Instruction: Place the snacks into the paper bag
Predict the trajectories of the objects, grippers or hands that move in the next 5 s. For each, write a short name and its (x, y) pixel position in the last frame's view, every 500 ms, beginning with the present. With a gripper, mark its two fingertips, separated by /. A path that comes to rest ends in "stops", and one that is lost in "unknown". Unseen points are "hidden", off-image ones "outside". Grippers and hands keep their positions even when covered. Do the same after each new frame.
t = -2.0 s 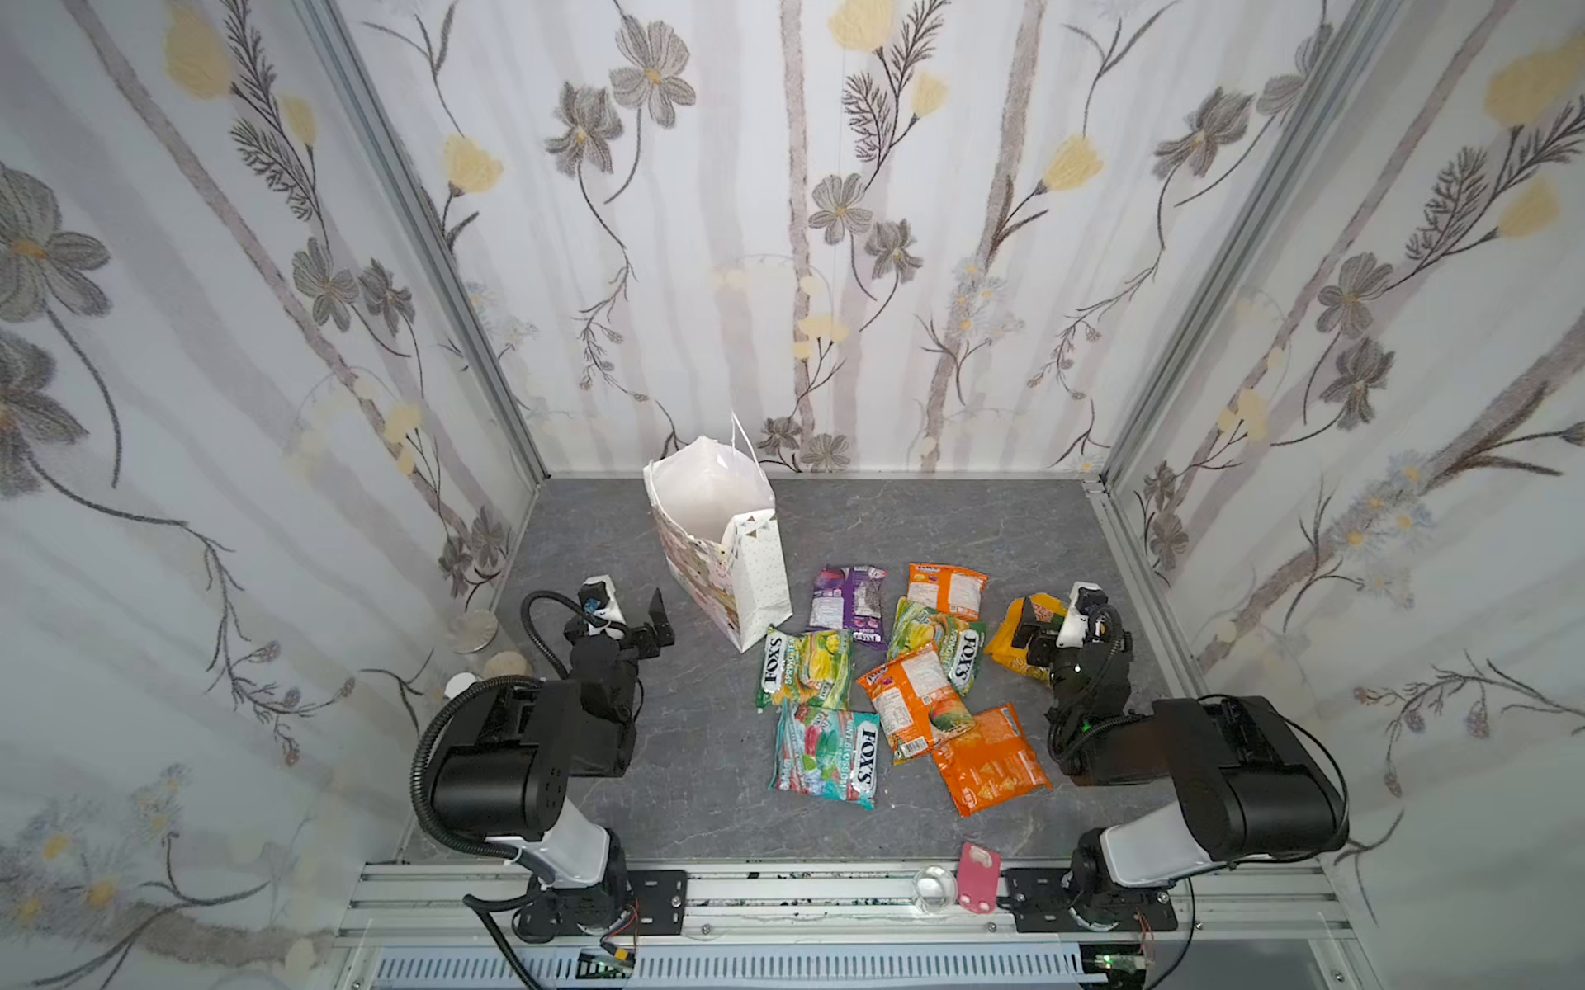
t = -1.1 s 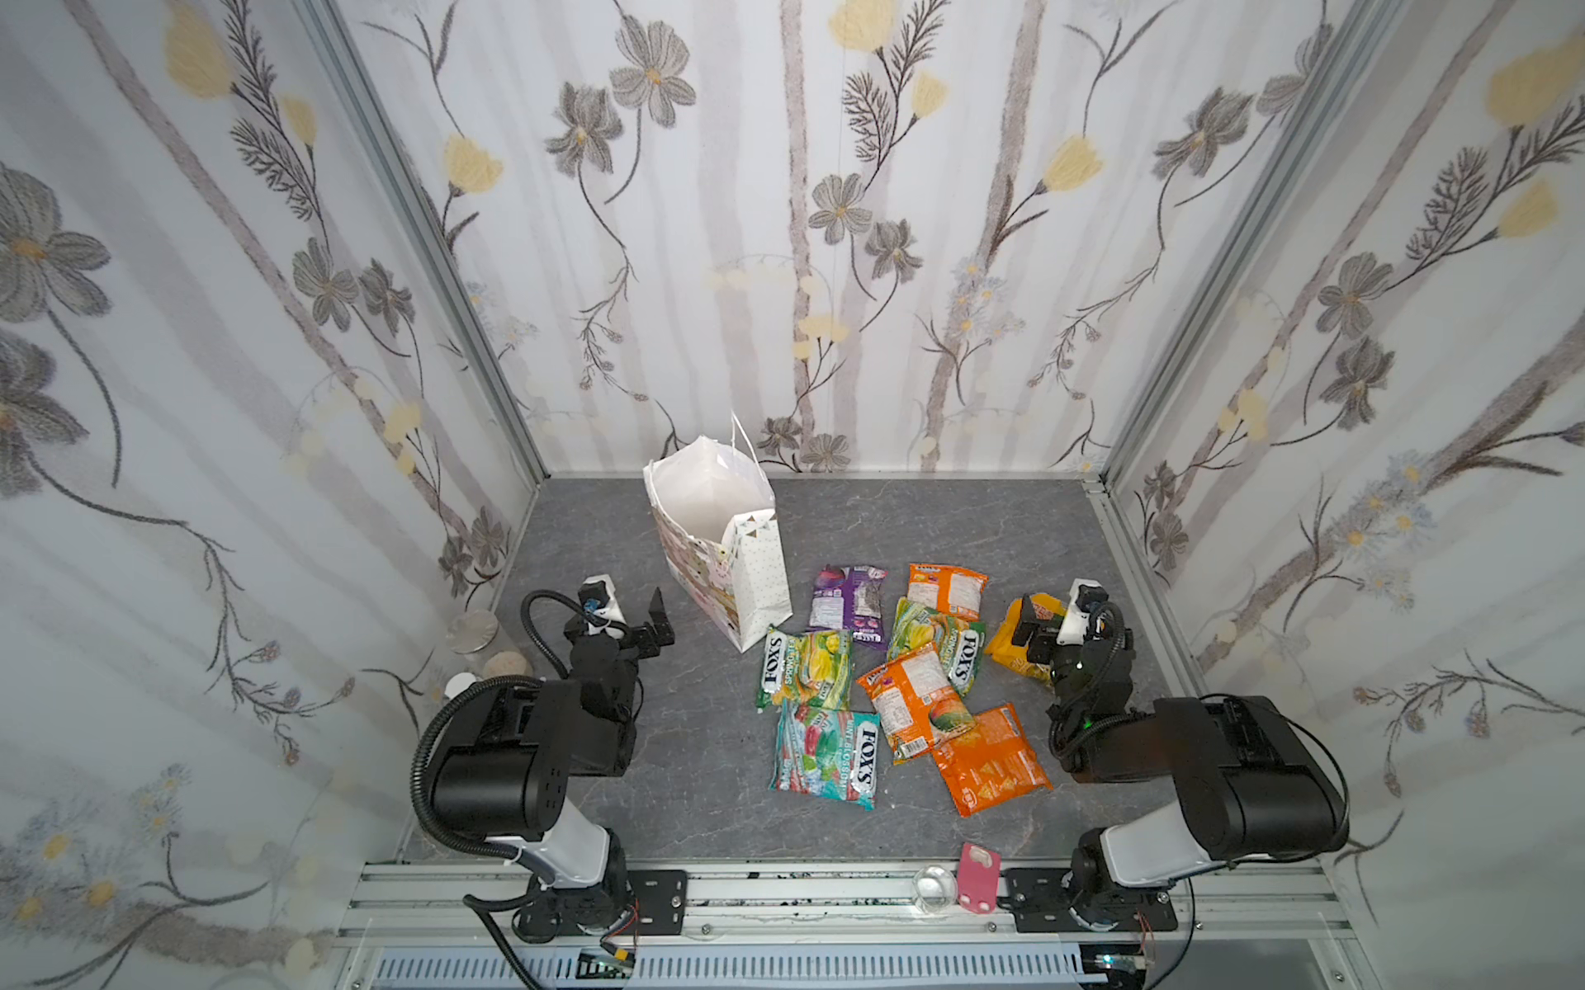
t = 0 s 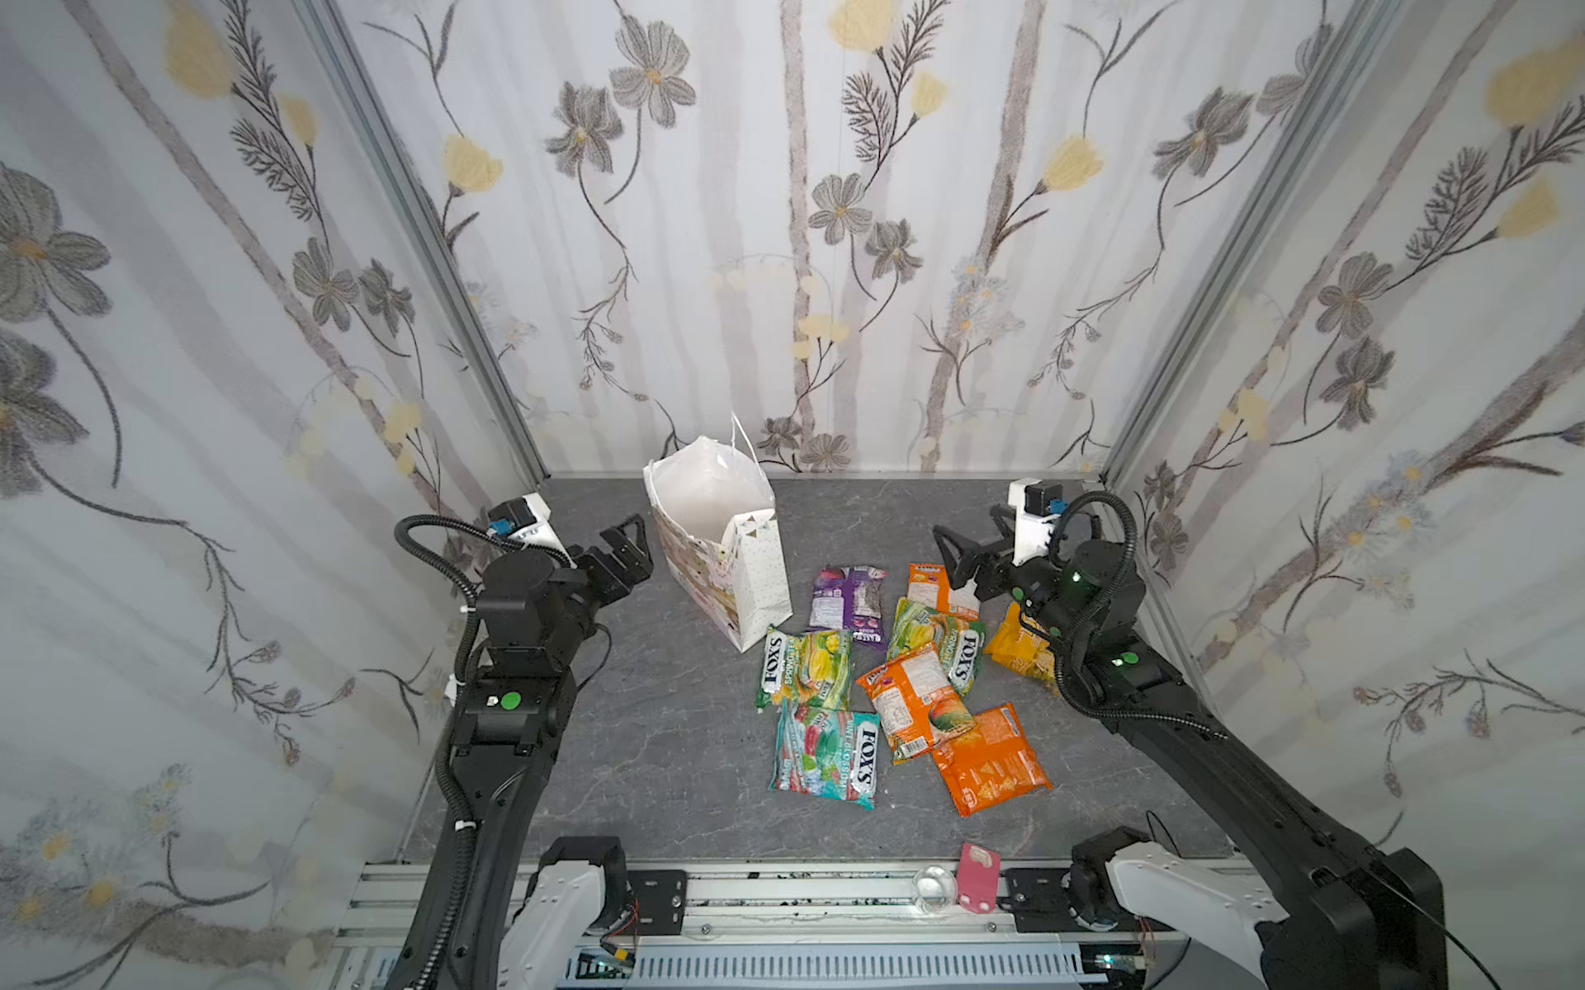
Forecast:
white paper bag: (718, 537) (718, 537) (718, 537) (717, 537) (696, 542) (703, 549) (706, 591) (711, 596) (702, 595) stops
robot's left gripper: (581, 548)/(637, 519) (651, 552)/(709, 524) (648, 530)/(703, 503) (656, 526)/(689, 513) (640, 528)/(645, 525) (652, 538)/(654, 537) (653, 571)/(655, 570) (643, 587)/(676, 581) (580, 554)/(653, 543) (581, 591)/(651, 574) (603, 583)/(666, 564)
robot's right gripper: (935, 530)/(987, 512) (919, 603)/(966, 585) (915, 614)/(963, 602) (912, 621)/(959, 609) (911, 623)/(958, 611) (913, 618)/(961, 604) (905, 613)/(953, 598) (897, 615)/(944, 599) (876, 626)/(921, 608) (860, 714)/(903, 698) (866, 758)/(912, 751)

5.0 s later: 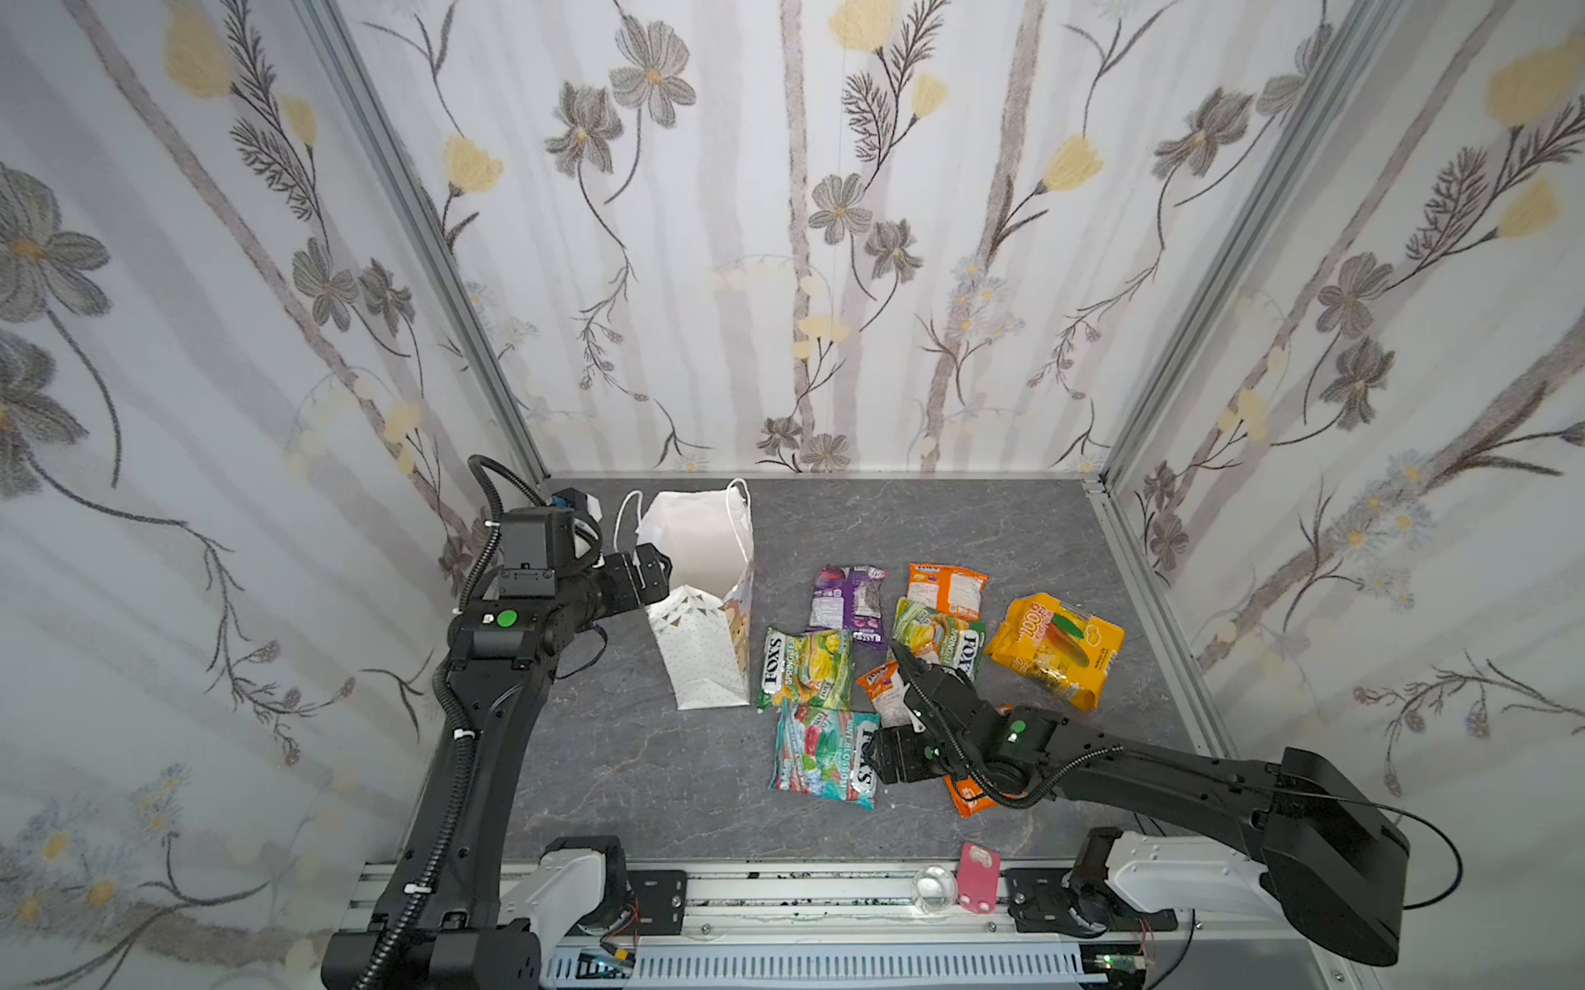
teal Fox's candy packet: (827, 752) (827, 752) (825, 752) (825, 752) (824, 752) (821, 750) (825, 737) (830, 721) (837, 693) (857, 730) (857, 730)
robot's right gripper: (866, 758)/(912, 751) (854, 756)/(892, 752) (847, 750)/(884, 746) (842, 759)/(876, 755) (847, 758)/(871, 756) (853, 752)/(862, 751) (862, 744)/(863, 744) (857, 706)/(857, 706) (849, 672)/(849, 672) (833, 608)/(837, 607) (885, 711)/(915, 710)

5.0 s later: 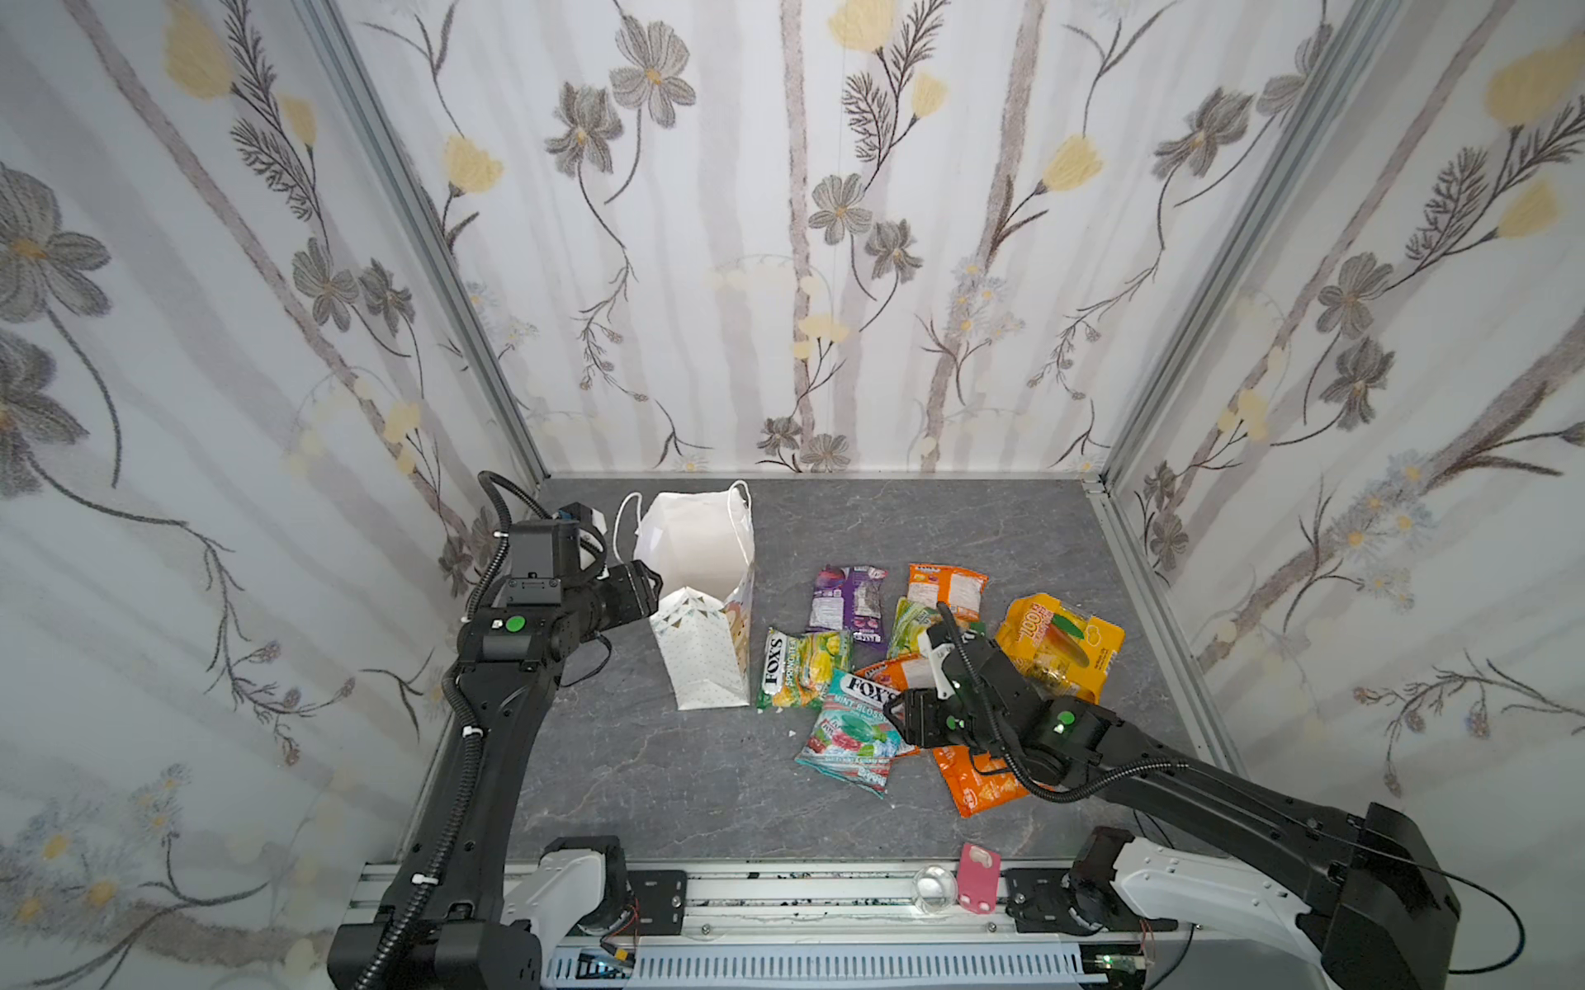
teal Fox's candy packet: (857, 730) (857, 730) (857, 730) (852, 728) (847, 703) (838, 661) (812, 622) (780, 581) (750, 551) (724, 526) (703, 509)
robot's right gripper: (885, 711)/(915, 710) (890, 725)/(917, 729) (883, 716)/(904, 721) (888, 711)/(888, 711) (873, 684)/(873, 684) (852, 643)/(852, 643) (832, 605)/(833, 604) (800, 579)/(801, 579) (745, 528)/(745, 528) (722, 499)/(723, 499) (705, 499)/(707, 499)

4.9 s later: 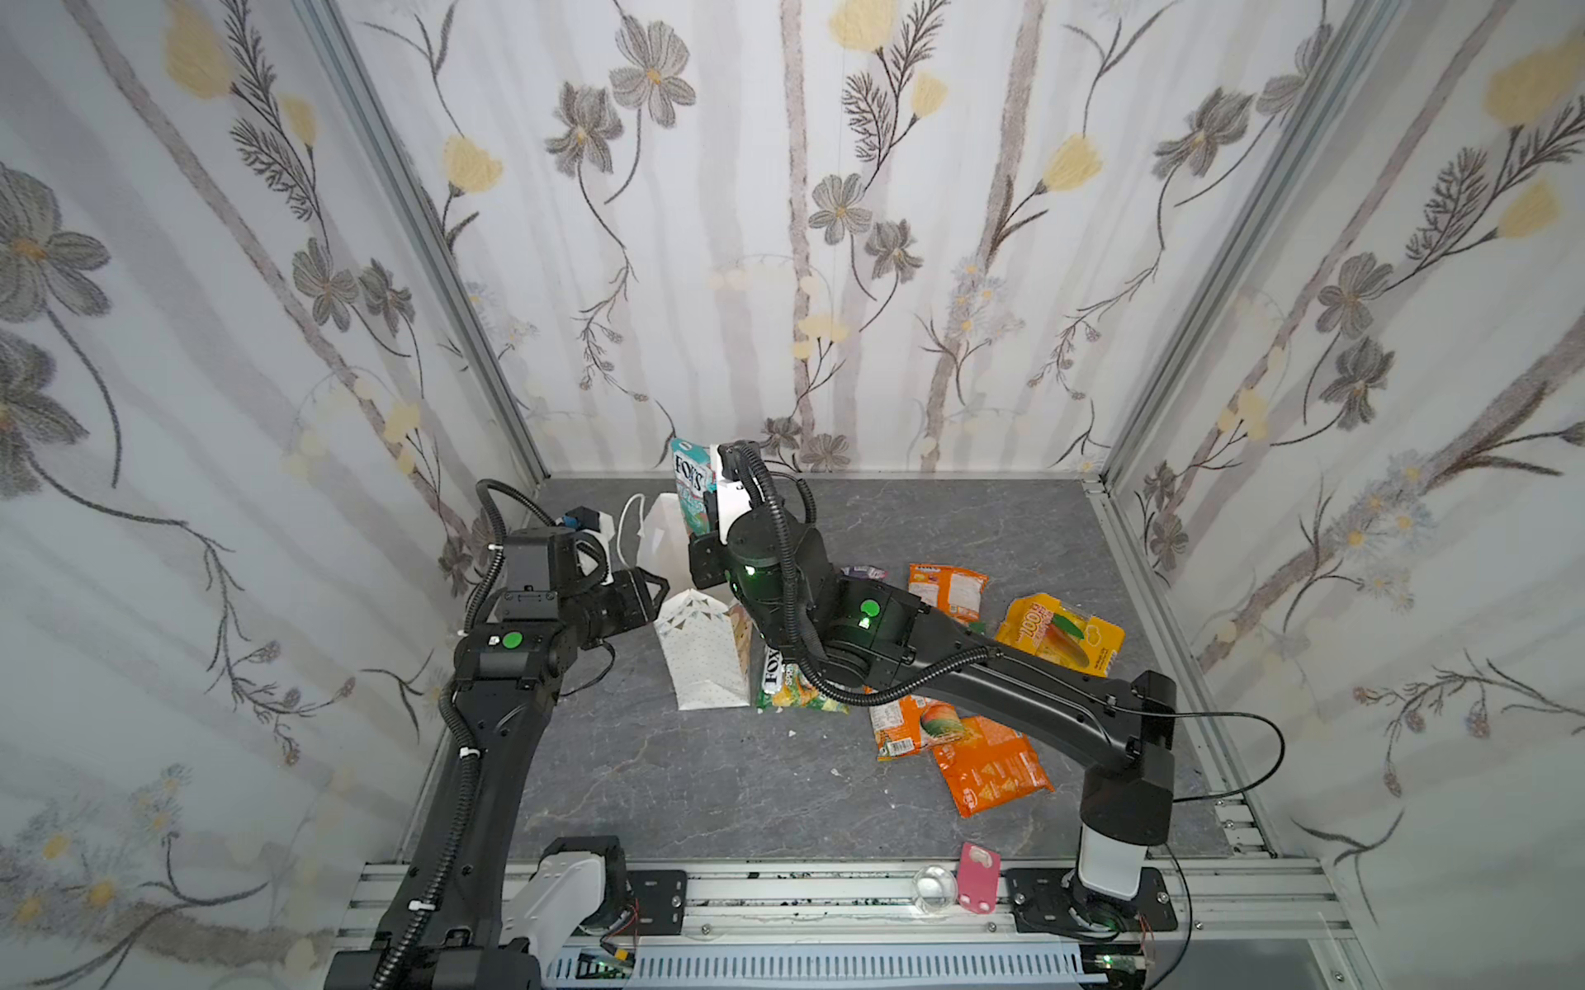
teal Fox's candy packet: (703, 505) (701, 525) (703, 547) (707, 593) (710, 615) stops
robot's right gripper: (706, 495)/(707, 494) (703, 510)/(704, 509) (699, 523)/(706, 521) (678, 523)/(701, 515) (738, 559)/(761, 544) (871, 586)/(904, 582) (939, 658)/(978, 665) (926, 670)/(964, 679) (916, 667)/(954, 676) (907, 662)/(943, 670) (912, 661)/(935, 666)

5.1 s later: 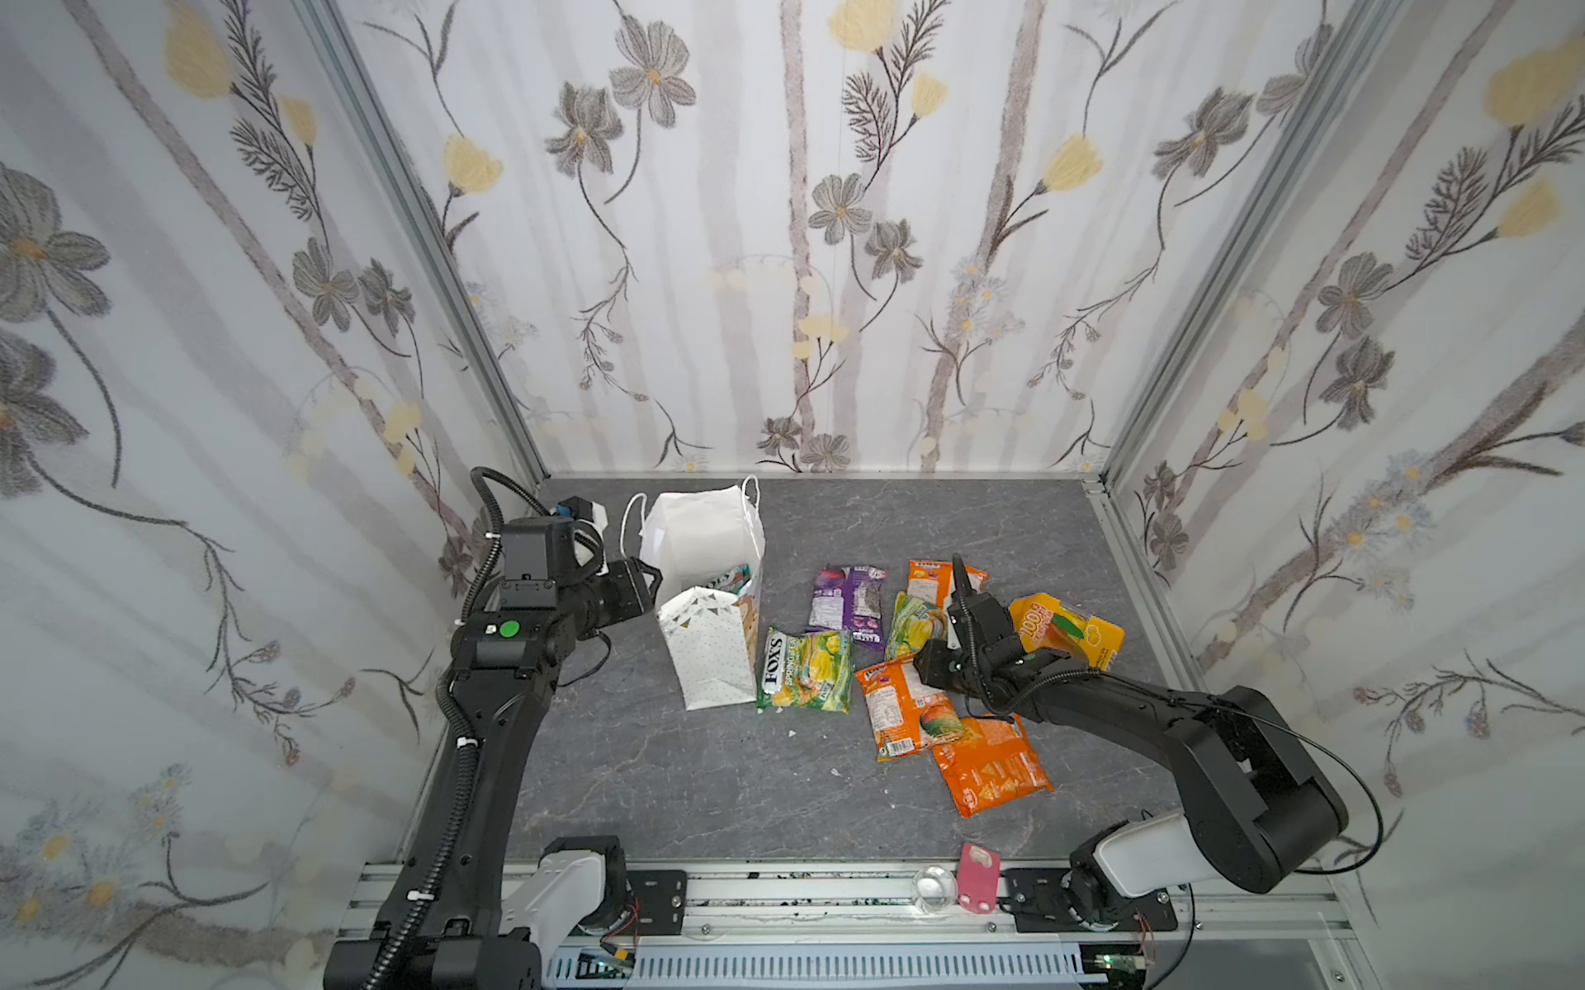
orange and white snack pouch: (909, 700) (909, 700) (916, 693) (922, 671) (901, 636) (882, 617) (837, 604) (761, 558) (718, 532) (698, 519) (687, 518)
robot's right gripper: (915, 662)/(933, 666) (924, 663)/(925, 663) (920, 648)/(920, 648) (915, 629)/(916, 629) (894, 593)/(894, 593) (888, 572)/(888, 572) (850, 561)/(851, 560) (774, 517)/(774, 517) (703, 474)/(703, 474) stops

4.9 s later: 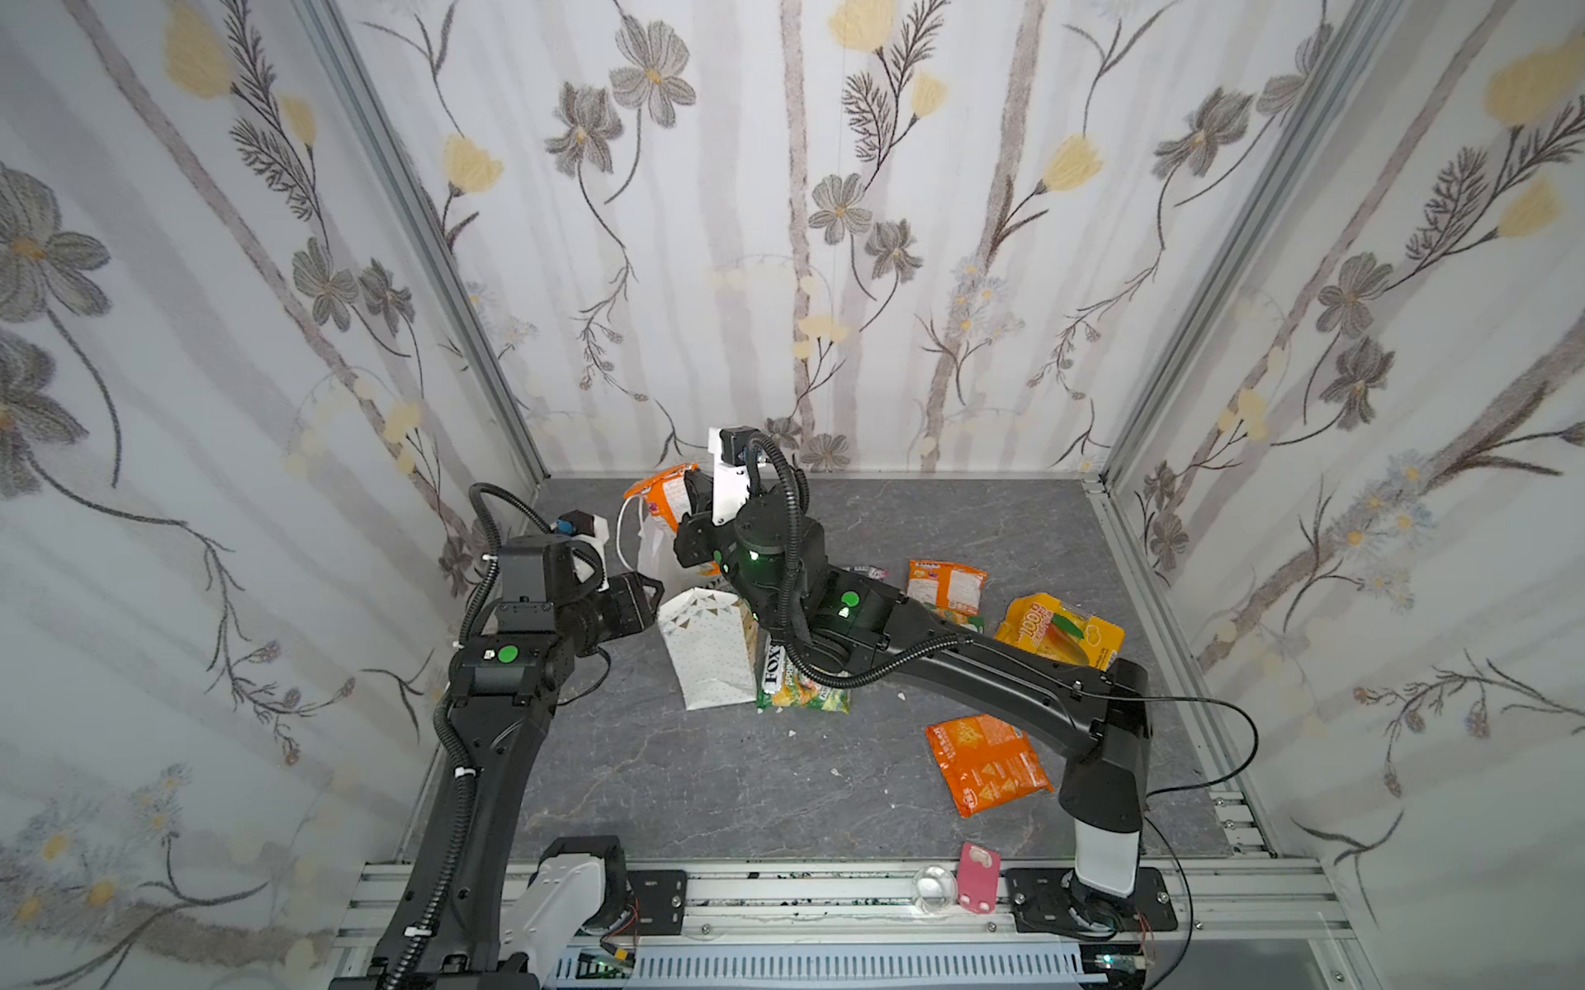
orange and white snack pouch: (686, 515) (693, 529) (701, 544) (698, 547) (708, 592) (712, 604) stops
robot's right gripper: (687, 473)/(689, 473) (702, 493)/(703, 493) (690, 502)/(691, 502) (684, 506)/(688, 505) (663, 496)/(682, 491) (737, 536)/(765, 523) (850, 635)/(876, 631) (847, 667)/(873, 666) (841, 667)/(866, 667) (828, 659)/(853, 659) (831, 661)/(854, 661)

